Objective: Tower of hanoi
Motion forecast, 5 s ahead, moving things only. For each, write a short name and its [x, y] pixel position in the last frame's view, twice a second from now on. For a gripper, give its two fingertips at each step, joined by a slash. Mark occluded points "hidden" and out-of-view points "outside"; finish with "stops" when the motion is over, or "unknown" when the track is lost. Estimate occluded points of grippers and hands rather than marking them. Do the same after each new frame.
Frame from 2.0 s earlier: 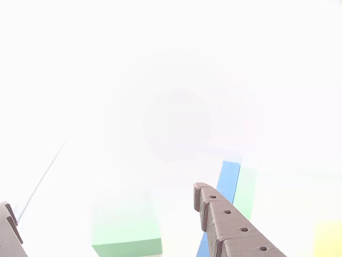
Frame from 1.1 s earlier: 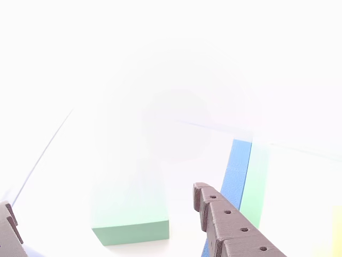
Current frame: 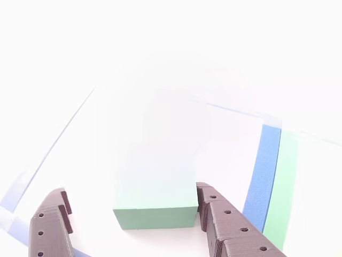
green block: [156, 185] [155, 191] stops
small blue cube: hidden hidden hidden hidden hidden [295, 109] [288, 109] [297, 128] [322, 139] [339, 166] [341, 163]
large purple block: hidden hidden hidden hidden [341, 199] [306, 143] [282, 116] [290, 138] [311, 157] [337, 182] [341, 181]
robot gripper: [63, 188]/[197, 184] [104, 185]/[197, 184] [112, 184]/[197, 184] stops

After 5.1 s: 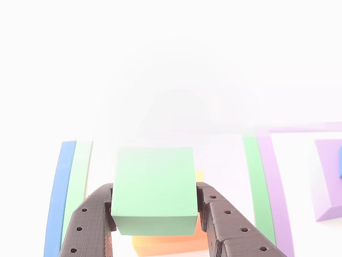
green block: [155, 192] [155, 192] [155, 192] [155, 190] [156, 206] [143, 214] [112, 173] [94, 139] [66, 170] [12, 247] [0, 256]
small blue cube: [341, 161] [341, 155] [341, 150] hidden hidden [320, 164] [249, 126] [191, 92] [169, 105] [154, 158] [144, 179]
large purple block: [341, 179] [341, 174] [341, 169] [341, 165] [341, 178] [315, 181] [244, 137] [189, 101] [170, 115] [156, 172] [148, 197]
robot gripper: [112, 184]/[197, 184] [112, 184]/[197, 184] [112, 184]/[197, 184] [106, 184]/[197, 184] [90, 185]/[197, 184] [121, 186]/[197, 184] [167, 186]/[197, 184] [169, 186]/[197, 184] [111, 184]/[197, 184] [53, 190]/[197, 184] [27, 195]/[197, 184]

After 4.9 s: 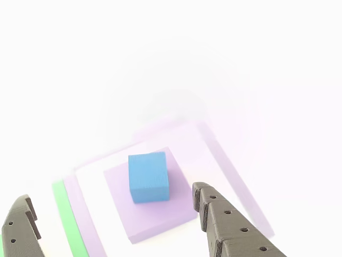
green block: [0, 256] hidden hidden hidden hidden hidden hidden hidden [105, 143] [130, 147] [152, 195]
small blue cube: [149, 177] [127, 185] [125, 184] [137, 192] [149, 200] [160, 206] [166, 203] stops
large purple block: [151, 195] [133, 206] [131, 208] [142, 216] [152, 225] [160, 231] [159, 228] [180, 182] [206, 124] [242, 115] [280, 161]
robot gripper: [27, 195]/[197, 184] [27, 195]/[197, 184] [33, 193]/[197, 184] [59, 190]/[197, 184] [85, 186]/[197, 184] [110, 184]/[197, 184] [133, 184]/[197, 184] [137, 184]/[197, 184] stops

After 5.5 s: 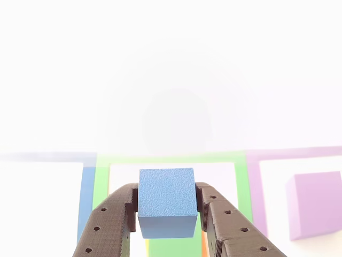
green block: [174, 244] [173, 242] [172, 236] [170, 228] [170, 225] [168, 225] [164, 218] [156, 193] [139, 134] [98, 127] [38, 201]
small blue cube: [167, 203] [167, 203] [167, 203] [167, 203] [167, 203] [165, 204] [159, 200] [152, 187] [136, 130] [91, 123] [22, 198]
large purple block: [318, 206] [332, 217] [338, 216] [338, 207] [339, 203] [339, 201] [322, 194] [283, 170] [239, 114] [191, 90] [150, 137]
robot gripper: [137, 184]/[197, 184] [137, 184]/[197, 184] [137, 184]/[197, 184] [137, 184]/[197, 184] [137, 184]/[197, 184] [113, 184]/[197, 184] [98, 185]/[197, 184] [151, 185]/[197, 184] [167, 186]/[197, 184] [137, 184]/[197, 184] [39, 195]/[197, 184]

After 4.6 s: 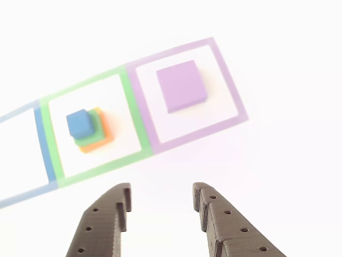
green block: [88, 128] [26, 219] [0, 256] hidden hidden hidden hidden hidden hidden hidden hidden
small blue cube: [80, 124] [8, 217] hidden hidden hidden hidden hidden hidden hidden hidden hidden
large purple block: [182, 87] [142, 150] [126, 190] [114, 197] [87, 212] [91, 211] [105, 206] [118, 201] [124, 198] [129, 196] [133, 194]
robot gripper: [129, 184]/[197, 184] [17, 198]/[197, 184] [0, 217]/[197, 184] [0, 220]/[197, 184] [0, 220]/[197, 184] [0, 218]/[197, 184] [0, 212]/[197, 184] [0, 206]/[197, 184] [24, 199]/[197, 184] [49, 192]/[197, 184] [63, 188]/[198, 184]

